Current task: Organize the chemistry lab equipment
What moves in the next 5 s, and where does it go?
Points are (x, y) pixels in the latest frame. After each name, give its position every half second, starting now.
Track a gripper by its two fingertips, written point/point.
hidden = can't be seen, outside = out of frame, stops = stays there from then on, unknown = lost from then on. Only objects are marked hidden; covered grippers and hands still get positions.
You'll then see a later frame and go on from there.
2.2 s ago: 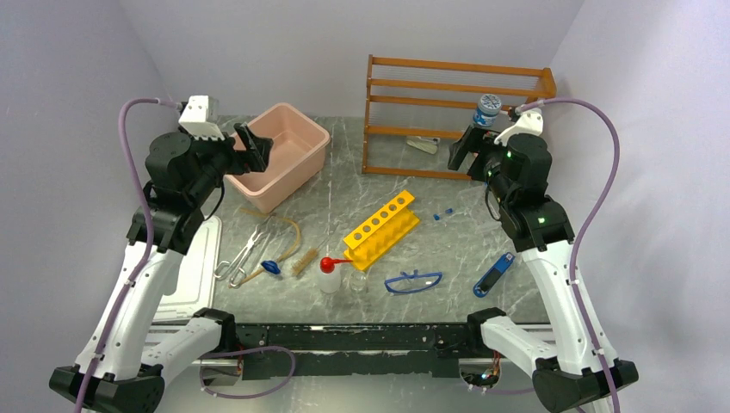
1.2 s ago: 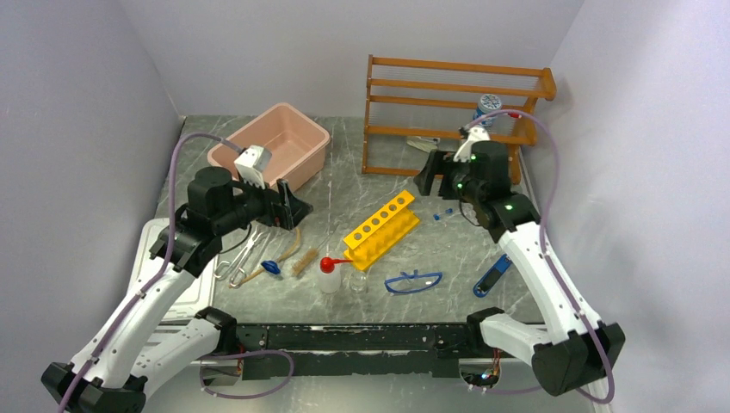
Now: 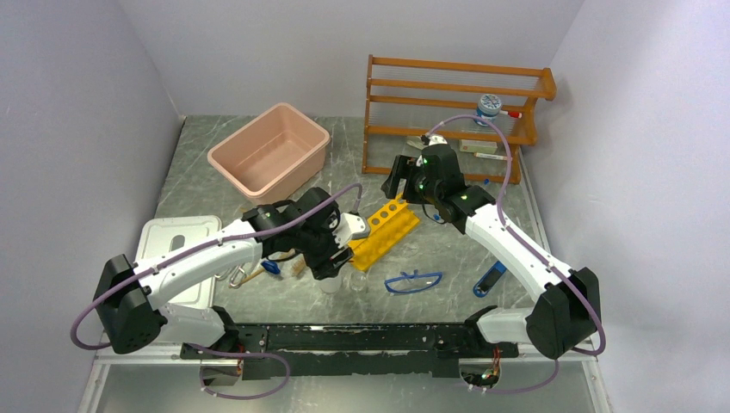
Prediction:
pink plastic bin: (269, 156) (269, 156) (269, 156) (272, 156) (274, 156) (275, 157) (276, 157) (275, 157) (277, 159) (287, 164) (299, 167)
wash bottle with red cap: (330, 276) (320, 235) (309, 184) (290, 148) (281, 143) (281, 143) (285, 140) (286, 139) (287, 138) hidden hidden
robot's left gripper: (329, 255)/(337, 274) (327, 259)/(331, 270) (312, 191)/(319, 202) (279, 125)/(290, 128) (283, 138)/(293, 139) (277, 127)/(287, 127) (276, 124)/(299, 122) (265, 102)/(292, 101) (285, 161)/(309, 167) (307, 163)/(325, 165) (330, 162)/(342, 160)
robot's right gripper: (383, 186)/(410, 190) (385, 186)/(412, 189) (384, 182)/(411, 184) (383, 175)/(410, 177) (377, 172)/(404, 175) (376, 165)/(402, 170) (376, 164)/(402, 169) (375, 163)/(402, 166) (370, 164)/(396, 167) (371, 166)/(397, 169) (373, 171)/(399, 175)

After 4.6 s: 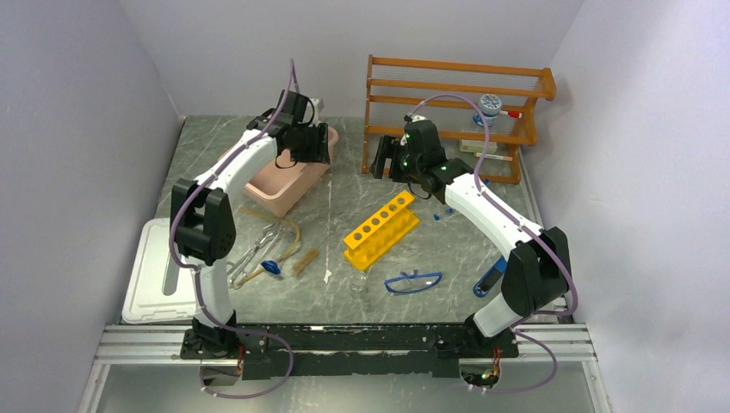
pink plastic bin: (290, 165) (302, 168) stops
robot's left gripper: (315, 162)/(331, 162) (336, 160)/(349, 156) (333, 146)/(356, 143) (352, 181)/(376, 203) (351, 273)/(371, 296) (345, 275)/(370, 299) (350, 276)/(366, 291) (354, 279)/(366, 291) (365, 271)/(375, 284) (361, 177)/(376, 185) (293, 150)/(309, 151)
robot's right gripper: (371, 169)/(397, 172) (374, 172)/(400, 175) (378, 169)/(405, 172) (394, 181)/(422, 185) (419, 198)/(446, 209) (424, 200)/(450, 215) (425, 201)/(450, 217) (425, 201)/(450, 217) (424, 199)/(449, 214) (423, 188)/(448, 202) (420, 186)/(446, 199)

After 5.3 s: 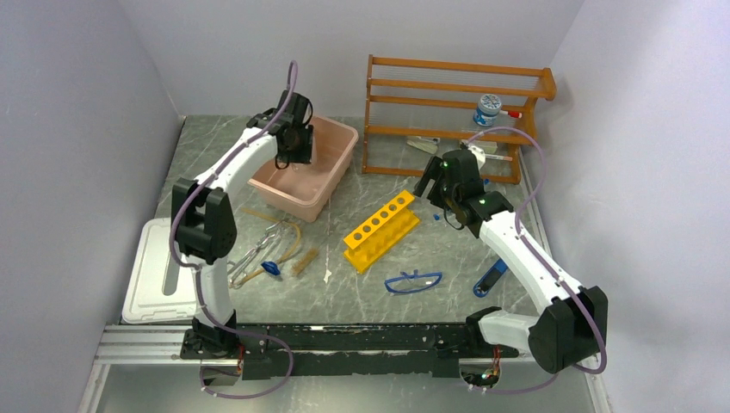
robot's left gripper: (292, 162)/(307, 163) (293, 169)/(307, 170) (288, 170)/(304, 171) (285, 161)/(307, 162) (262, 131)/(285, 131) (254, 207)/(270, 206) (272, 240)/(288, 239) (279, 242)/(291, 242) (285, 245)/(297, 245) (274, 261)/(287, 258) (285, 265)/(289, 265)
robot's right gripper: (417, 186)/(443, 198) (413, 181)/(439, 192) (412, 178)/(438, 189) (416, 172)/(443, 184) (414, 168)/(440, 178) (415, 169)/(437, 178) (415, 185)/(431, 192) stops

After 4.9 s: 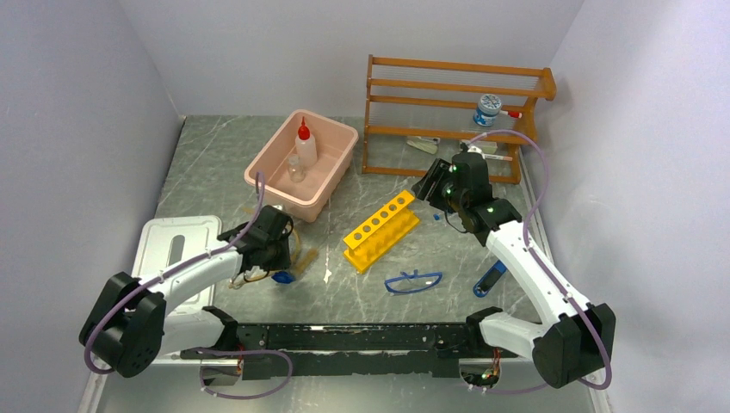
graduated cylinder with blue base: (281, 265) (278, 266) (270, 271) (257, 277) (249, 267) (259, 211) (295, 171) (306, 169) (308, 177) (311, 186) (313, 189)
robot's left gripper: (283, 265)/(290, 265) (284, 263)/(289, 262) (271, 270)/(276, 269) (257, 281)/(262, 281) (250, 266)/(256, 266) (263, 204)/(269, 204) (300, 164)/(305, 165) (313, 167)/(317, 168) (317, 189)/(321, 190) (315, 190)/(325, 194) (303, 158)/(323, 162)
robot's right gripper: (414, 187)/(430, 194) (416, 188)/(431, 196) (414, 186)/(429, 194) (413, 181)/(428, 189) (412, 173)/(428, 181) (414, 172)/(430, 180) (417, 169)/(434, 177) (420, 169)/(437, 177) (419, 164)/(436, 172) (418, 162)/(435, 172) (397, 163)/(417, 169)

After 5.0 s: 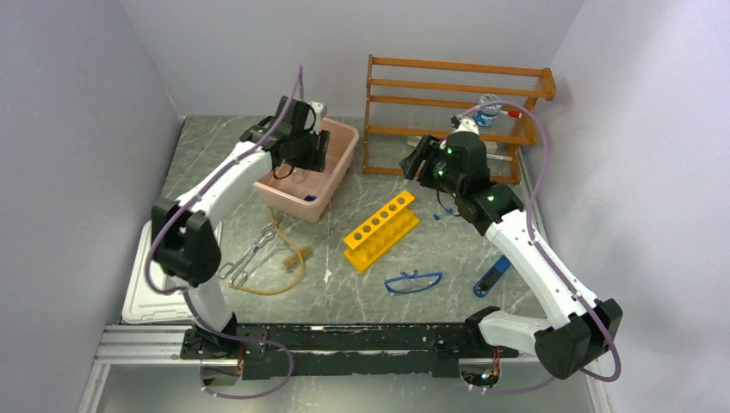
robot's left gripper: (305, 162)/(325, 167) (257, 134)/(285, 135) (240, 135)/(269, 132) (243, 143)/(270, 138) (245, 168)/(273, 164) (255, 242)/(272, 240) (270, 251)/(283, 250) (278, 242)/(290, 241) (271, 256)/(286, 254) (281, 258)/(285, 257) (287, 257)/(291, 257)
robot's right gripper: (401, 163)/(421, 169) (314, 231)/(334, 222) (297, 272)/(314, 261) (294, 272)/(307, 265) (306, 265)/(314, 262) (299, 257)/(316, 251) (311, 244)/(325, 240) (319, 231)/(334, 228) (321, 225)/(337, 222) stops

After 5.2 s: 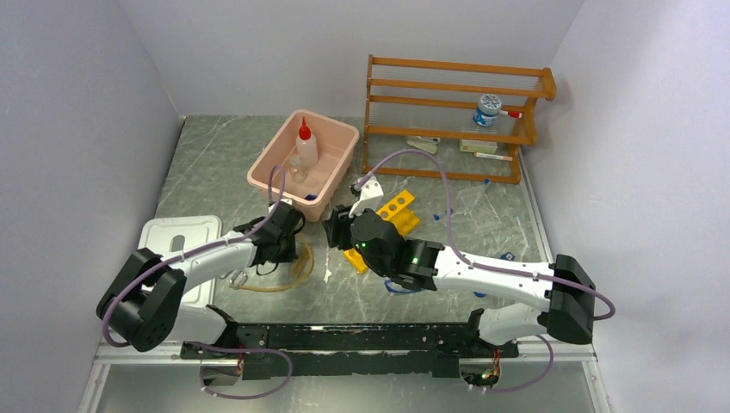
clear glass tube: hidden (281, 260) (274, 266) hidden hidden hidden hidden hidden hidden hidden (319, 177)
robot's left gripper: (289, 256)/(290, 256) (282, 264)/(283, 264) (268, 271)/(268, 271) (257, 244)/(258, 244) (274, 204)/(275, 204) (308, 159)/(308, 159) (323, 168)/(324, 168) (330, 183)/(330, 183) (325, 184)/(334, 186) (293, 145)/(316, 149) (237, 192)/(266, 189)
robot's right gripper: (324, 220)/(339, 216) (333, 215)/(349, 212) (333, 213)/(349, 210) (336, 203)/(353, 200) (351, 184)/(368, 183) (371, 167)/(388, 168) (378, 160)/(395, 161) (378, 159)/(395, 160) (379, 160)/(396, 162) (379, 166)/(396, 168) (370, 172)/(387, 174)

